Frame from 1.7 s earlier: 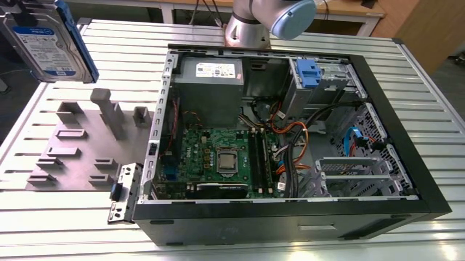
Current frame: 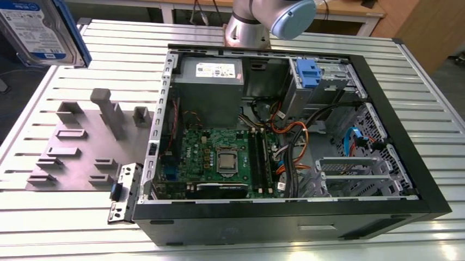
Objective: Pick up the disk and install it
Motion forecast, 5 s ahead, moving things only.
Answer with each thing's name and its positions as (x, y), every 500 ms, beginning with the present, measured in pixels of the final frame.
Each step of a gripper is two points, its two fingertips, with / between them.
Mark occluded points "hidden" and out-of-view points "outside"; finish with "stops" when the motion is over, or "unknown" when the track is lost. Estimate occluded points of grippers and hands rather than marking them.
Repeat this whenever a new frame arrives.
hard disk in blue caddy: (38, 25) (36, 21) (34, 17) (34, 16) (37, 16) (39, 17) (43, 17) (50, 17) (57, 18) (64, 18) (71, 18)

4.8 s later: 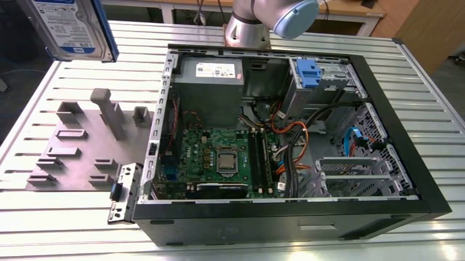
hard disk in blue caddy: (68, 18) (76, 18) (83, 19) (90, 19) (99, 20) (108, 20) (117, 21) (126, 21) (135, 22) (144, 22) (155, 23)

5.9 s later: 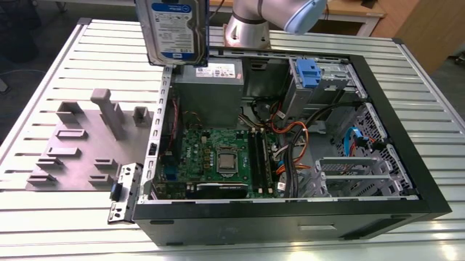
hard disk in blue caddy: (174, 24) (186, 25) (199, 26) (212, 27) (225, 27) (236, 28) (244, 28) (252, 29) (260, 30) (266, 31) (267, 35)
black Robotiq gripper: (170, 1)/(171, 0) (184, 2)/(184, 0) (198, 3)/(198, 0) (213, 4)/(213, 0) (227, 5)/(227, 0) (239, 6)/(239, 0) (248, 7)/(248, 1) (257, 7)/(256, 2) (265, 8)/(264, 2) (273, 10)/(271, 4) (274, 14)/(272, 8)

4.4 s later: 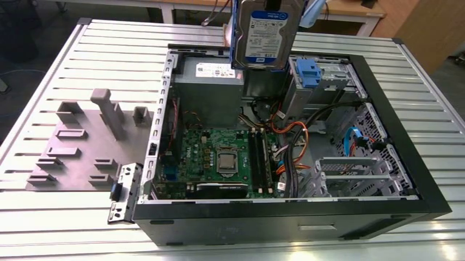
hard disk in blue caddy: (266, 30) (267, 34) (268, 38) (270, 42) (271, 46) (273, 53) (274, 60) (276, 67) (279, 77) (281, 85) (283, 93)
black Robotiq gripper: (272, 9)/(271, 3) (274, 13)/(272, 7) (275, 17)/(273, 11) (276, 21)/(275, 15) (278, 26)/(276, 20) (280, 33)/(278, 26) (282, 41)/(280, 34) (284, 49)/(282, 42) (287, 60)/(285, 52) (290, 69)/(287, 61) (292, 77)/(289, 69)

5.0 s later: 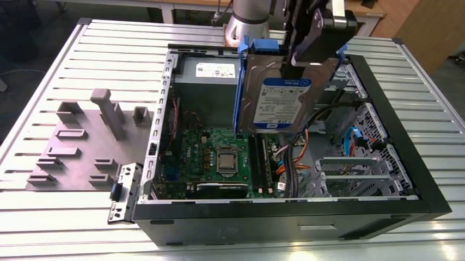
hard disk in blue caddy: (283, 93) (284, 99) (286, 107) (288, 115) (290, 120) (291, 122) (292, 122) (293, 123) (294, 124) (300, 124) (307, 124)
black Robotiq gripper: (292, 77)/(289, 69) (295, 85)/(292, 77) (297, 94)/(294, 86) (299, 103)/(296, 94) (301, 109)/(298, 100) (303, 111)/(300, 102) (304, 112)/(301, 103) (305, 113)/(302, 104) (306, 114)/(303, 105) (312, 115)/(309, 106) (321, 116)/(317, 106)

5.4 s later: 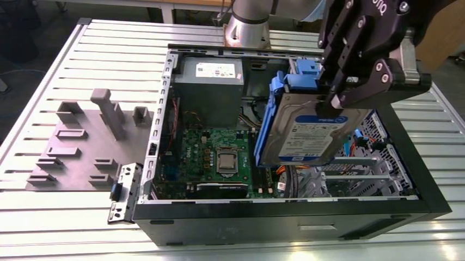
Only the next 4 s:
hard disk in blue caddy: (313, 124) (322, 124) (331, 125) (342, 126) (353, 127) (362, 127) (368, 128) (374, 129) (380, 130)
black Robotiq gripper: (328, 116)/(324, 107) (337, 117)/(333, 107) (348, 118)/(343, 108) (360, 119)/(355, 109) (372, 120)/(366, 110) (382, 120)/(376, 111) (389, 121)/(383, 112) (395, 122)/(389, 112) (402, 123)/(395, 113)

